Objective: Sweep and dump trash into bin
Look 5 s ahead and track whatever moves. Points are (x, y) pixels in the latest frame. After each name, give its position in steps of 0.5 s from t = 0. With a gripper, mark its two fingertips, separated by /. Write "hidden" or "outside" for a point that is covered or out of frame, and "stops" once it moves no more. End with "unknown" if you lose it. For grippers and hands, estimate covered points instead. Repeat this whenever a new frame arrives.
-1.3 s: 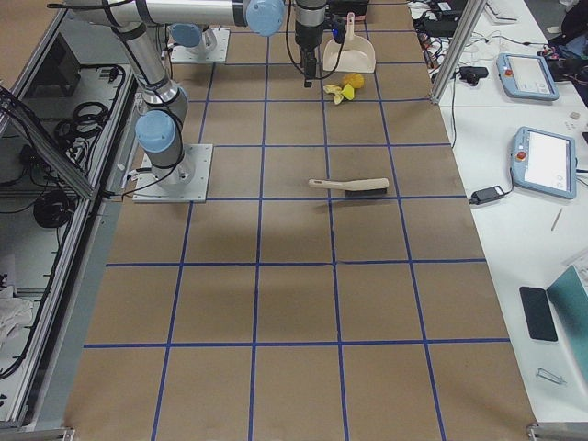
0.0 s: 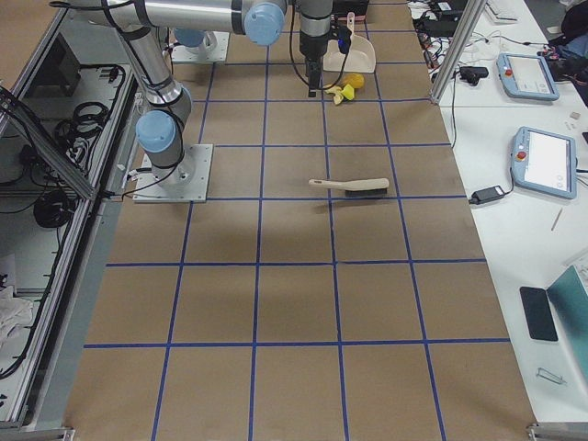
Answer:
beige hand brush with black bristles: (355, 186) (355, 186) (355, 186) (355, 186) (355, 186) (355, 186) (355, 186) (354, 185) (355, 181) (359, 171) (357, 157)
robot's left gripper: outside outside outside/(321, 3) (350, 8)/(332, 10) (357, 12)/(338, 13) (357, 17)/(339, 17) (358, 20)/(340, 20) (358, 22)/(341, 23) (358, 25)/(342, 25) stops
robot's right gripper: (310, 78)/(312, 97) (315, 111)/(320, 132) (324, 142)/(329, 164) (323, 160)/(328, 182) (320, 169)/(325, 191) (320, 174)/(324, 194) (320, 176)/(323, 194) (320, 179)/(323, 193) (321, 183)/(322, 189) (325, 176)/(326, 182) (328, 145)/(328, 151)

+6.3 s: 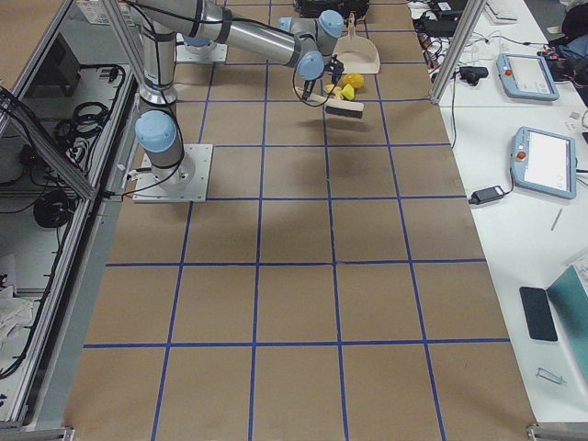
beige hand brush with black bristles: (337, 106) (337, 100) (336, 94) (335, 89) (337, 80) (339, 72) (343, 61) (347, 50) (345, 44) (334, 55) (322, 66)
round orange-yellow lump: (354, 81) (354, 81) (354, 80) (354, 80) (356, 71) (358, 62) (361, 57) (365, 54) stops
yellow sponge piece: (348, 92) (349, 90) (349, 89) (350, 87) (352, 78) (354, 68) (354, 63) stops
curved pale yellow scrap: (334, 93) (334, 93) (334, 93) (334, 93) (337, 88) (341, 83) (337, 76) (329, 69) stops
robot's right gripper: (305, 94)/(304, 99) (303, 90)/(301, 94) (306, 84)/(304, 88) (308, 79)/(306, 83) (311, 72)/(309, 76) (312, 61)/(311, 66) (313, 51)/(311, 56) (316, 38)/(314, 43) (316, 31)/(314, 36) (308, 39)/(306, 43) (297, 45)/(294, 48)

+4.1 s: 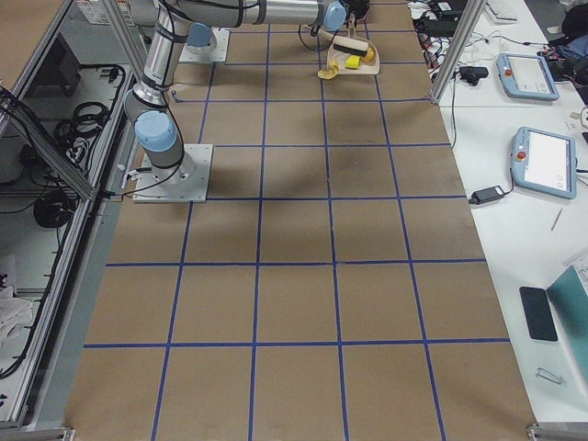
beige hand brush with black bristles: (345, 43) (333, 57) (320, 66) (314, 66) (312, 66) (312, 64) (323, 58) (333, 52) (335, 47) (333, 43) (339, 56)
yellow sponge piece: (353, 62) (353, 62) (353, 62) (353, 62) (353, 62) (353, 62) (353, 62) (354, 62) (354, 61) (354, 59) (354, 48)
robot's right gripper: (315, 31)/(313, 36) (307, 41)/(304, 45) (295, 44)/(292, 47) (284, 43)/(280, 46) (284, 46)/(281, 49) (289, 44)/(286, 47) (299, 32)/(296, 36) (306, 26)/(303, 30) (310, 15)/(306, 18) (306, 7)/(302, 11) (317, 28)/(313, 32)

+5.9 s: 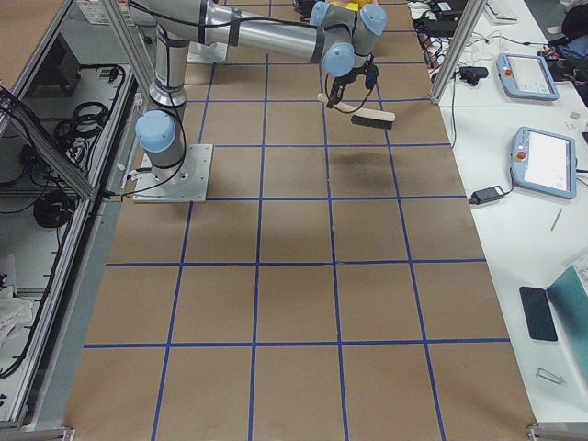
beige hand brush with black bristles: (362, 114) (362, 142) (361, 169) (359, 177) (359, 179) (360, 182) (360, 183) (360, 184) (357, 184) stops
robot's right gripper: (329, 101)/(328, 106) (329, 136)/(329, 141) (326, 161)/(326, 167) (324, 170)/(325, 176) (326, 173)/(327, 179) (326, 175)/(327, 181) (327, 177)/(327, 183) (328, 177)/(328, 183) (330, 175)/(331, 186) (337, 161)/(338, 181) (340, 127)/(341, 148)

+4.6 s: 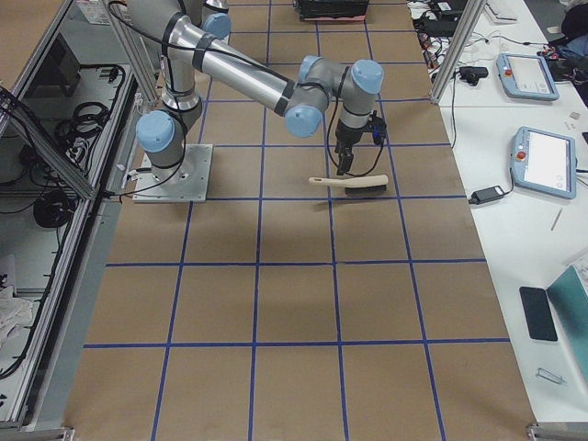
beige dustpan: hidden hidden hidden hidden hidden hidden hidden (361, 26) (359, 31) (356, 39) (354, 47)
robot's left gripper: outside outside outside outside outside outside outside outside (361, 18)/(354, 18) (360, 23)/(354, 23) (357, 26)/(350, 26)
robot's right gripper: (338, 154)/(339, 175) (340, 118)/(342, 138) (339, 81)/(343, 98) (334, 62)/(339, 82) (331, 67)/(337, 86) (329, 64)/(334, 83) stops

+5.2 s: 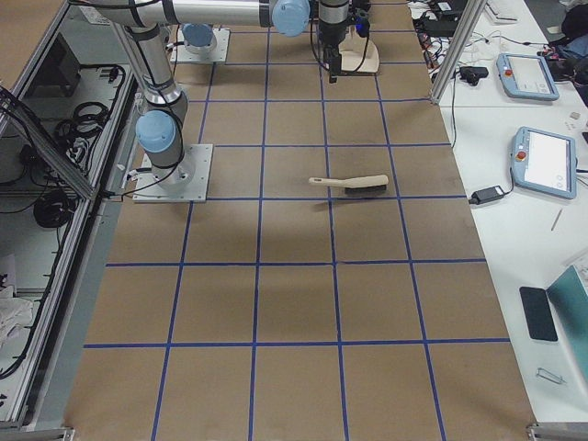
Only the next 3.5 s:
robot's left gripper: (355, 27)/(349, 27) (356, 27)/(348, 27) (361, 6)/(345, 7) outside outside outside outside outside

